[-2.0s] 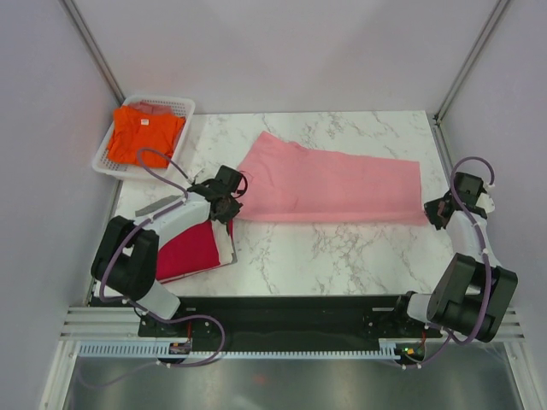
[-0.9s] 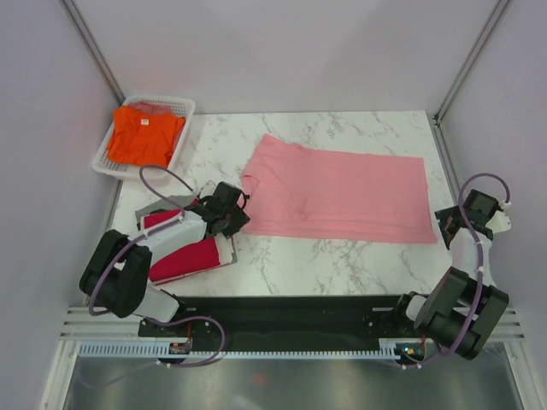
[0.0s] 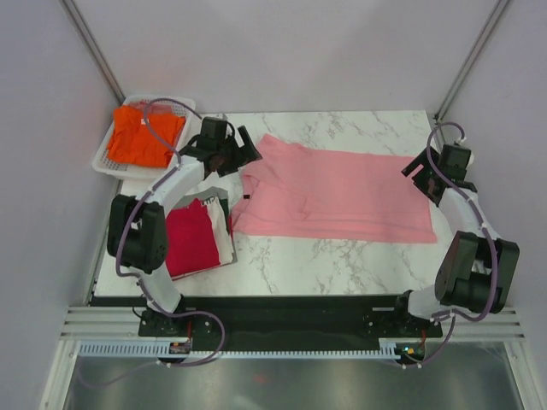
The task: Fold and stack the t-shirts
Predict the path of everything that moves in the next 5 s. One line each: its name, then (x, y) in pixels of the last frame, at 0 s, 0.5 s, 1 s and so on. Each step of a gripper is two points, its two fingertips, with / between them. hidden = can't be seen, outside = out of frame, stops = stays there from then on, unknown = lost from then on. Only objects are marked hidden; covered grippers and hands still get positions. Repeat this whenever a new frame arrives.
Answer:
pink t-shirt: (332, 193) (332, 193) (332, 193) (332, 193) (332, 193) (332, 193) (333, 192) (333, 192) (334, 199) (333, 206) (333, 209)
robot's left gripper: (238, 169)/(260, 158) (254, 141)/(274, 132) (254, 143)/(273, 135) (257, 143)/(274, 136) (267, 138)/(270, 136) (269, 138)/(269, 138) (266, 134)/(266, 134) (263, 137)/(263, 137) (260, 149)/(260, 149) (257, 169)/(257, 169) (259, 192)/(259, 192)
robot's right gripper: (404, 172)/(422, 188) (416, 144)/(430, 156) (415, 156)/(427, 164) (419, 159)/(419, 159) (418, 158)/(418, 158) (418, 159)/(418, 159) (427, 156)/(427, 156) (427, 158)/(427, 158) (437, 164)/(437, 164) (438, 180)/(438, 180) (436, 200)/(436, 201)

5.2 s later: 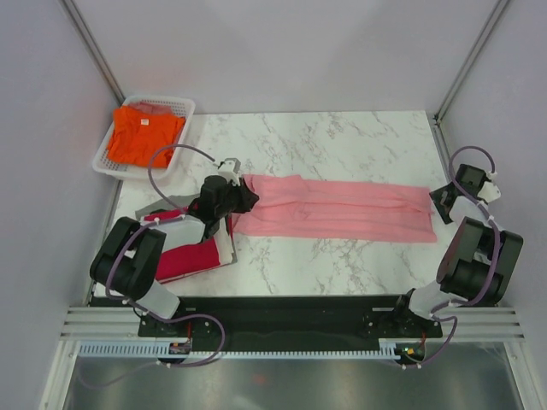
robot's left gripper: (255, 196)/(258, 196) (249, 177)/(261, 177) (255, 187)/(266, 186) (253, 181)/(264, 179) (259, 181)/(259, 181) (254, 182)/(261, 181) (251, 185)/(259, 184) (258, 181)/(258, 181) (260, 188)/(260, 188) (264, 217)/(264, 217) (264, 226)/(264, 226)
robot's right gripper: (435, 199)/(443, 214) (387, 174)/(398, 181) (315, 181)/(323, 184) (300, 177)/(308, 179) (297, 178)/(297, 178) (296, 179)/(296, 179) (296, 178)/(296, 178) (296, 178)/(296, 178) (300, 184)/(300, 184) (306, 199)/(306, 199) (313, 218)/(313, 218)

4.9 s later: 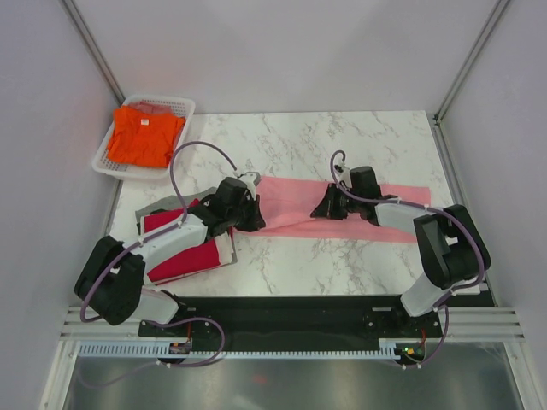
pink t-shirt: (334, 209) (336, 211) (336, 211) (336, 211) (334, 211) (331, 212) (325, 215) (314, 221) stops
robot's left gripper: (264, 224)/(264, 224) (264, 236)/(269, 237) (256, 226)/(267, 227) (251, 230)/(264, 230) (254, 237)/(267, 236) (268, 214)/(280, 212) (271, 169)/(283, 166) (261, 156)/(271, 153) (263, 146)/(273, 142) (260, 141)/(270, 136) (249, 150)/(267, 141)
robot's right gripper: (312, 215)/(312, 215) (314, 221)/(321, 222) (324, 211)/(333, 212) (355, 217)/(362, 218) (360, 232)/(363, 233) (357, 230)/(360, 231) (296, 241)/(299, 241) (292, 207)/(302, 208) (303, 198)/(317, 199) (290, 211)/(303, 211) (319, 203)/(334, 205)

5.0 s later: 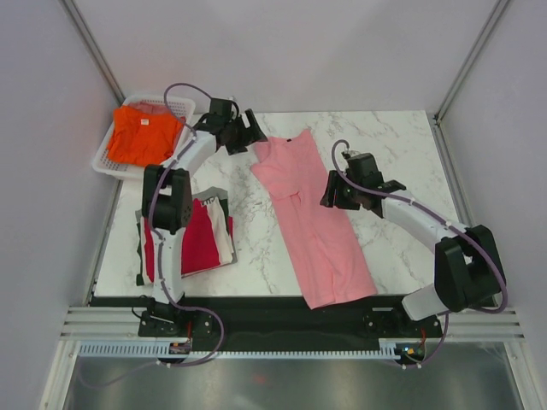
pink t-shirt: (314, 221) (314, 221) (314, 221) (314, 219) (314, 214) (322, 202) (327, 194) stops
robot's left gripper: (247, 149)/(266, 140) (242, 168)/(263, 159) (249, 178)/(269, 168) (255, 182)/(273, 173) (255, 182)/(272, 172) (265, 189)/(284, 182) (264, 210)/(285, 207) (263, 244)/(285, 245) (271, 256)/(293, 259) (275, 267)/(295, 269) (279, 267)/(295, 269)
robot's right gripper: (321, 203)/(336, 204) (323, 153)/(339, 158) (315, 157)/(330, 162) (310, 152)/(319, 156) (310, 148)/(310, 148) (358, 123)/(365, 135) (366, 153)/(378, 164) (364, 226)/(381, 235) (355, 254)/(370, 260) (354, 271)/(364, 274) (358, 272)/(358, 272)

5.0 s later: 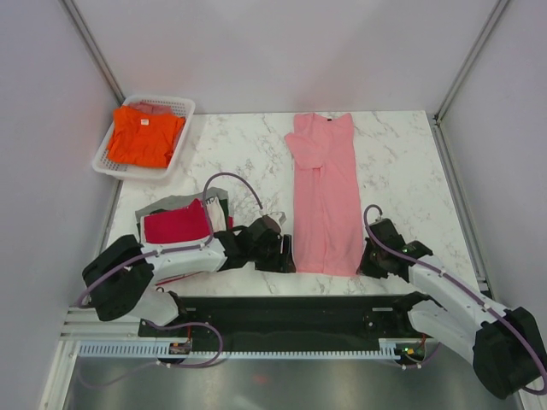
pink t-shirt: (327, 194) (327, 194) (327, 193) (326, 187) (325, 172) (325, 163) (325, 160) (325, 160) (325, 160) (325, 160) (322, 164)
robot's left gripper: (278, 268)/(295, 269) (292, 265)/(301, 266) (299, 266)/(299, 266) (298, 260)/(298, 260) (303, 206)/(303, 206) (298, 165)/(298, 165) (289, 163)/(306, 151) (283, 195)/(300, 187) (288, 204)/(301, 200) (289, 207)/(300, 203) (295, 201)/(295, 201)
robot's right gripper: (358, 272)/(358, 272) (358, 273)/(358, 273) (357, 266)/(357, 266) (359, 252)/(359, 252) (360, 202)/(360, 202) (353, 162)/(353, 162) (345, 147)/(364, 158) (358, 185)/(371, 191) (357, 202)/(365, 206) (359, 202)/(359, 202) (358, 203)/(358, 203)

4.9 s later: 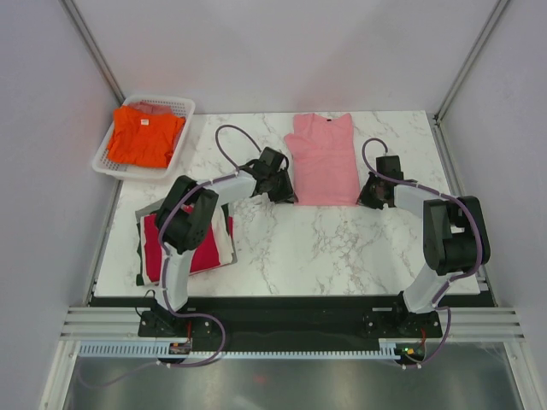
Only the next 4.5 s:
pink t-shirt: (325, 160) (313, 175) (312, 203) (313, 194) (314, 184) (311, 178) (309, 175) (309, 175) (309, 175) (306, 180)
robot's left gripper: (294, 201)/(297, 200) (285, 219)/(285, 219) (283, 246)/(283, 246) (285, 214)/(285, 214) (282, 177)/(282, 177) (275, 154)/(275, 154) (259, 174)/(273, 164) (268, 179)/(281, 172) (270, 176)/(280, 169) (283, 173)/(283, 173)
robot's right gripper: (358, 202)/(358, 202) (353, 207)/(353, 207) (361, 229)/(361, 229) (358, 195)/(358, 195) (346, 157)/(346, 157) (331, 135)/(332, 135) (319, 143)/(334, 149) (320, 144)/(333, 150) (319, 149)/(330, 152) (317, 159)/(317, 159)

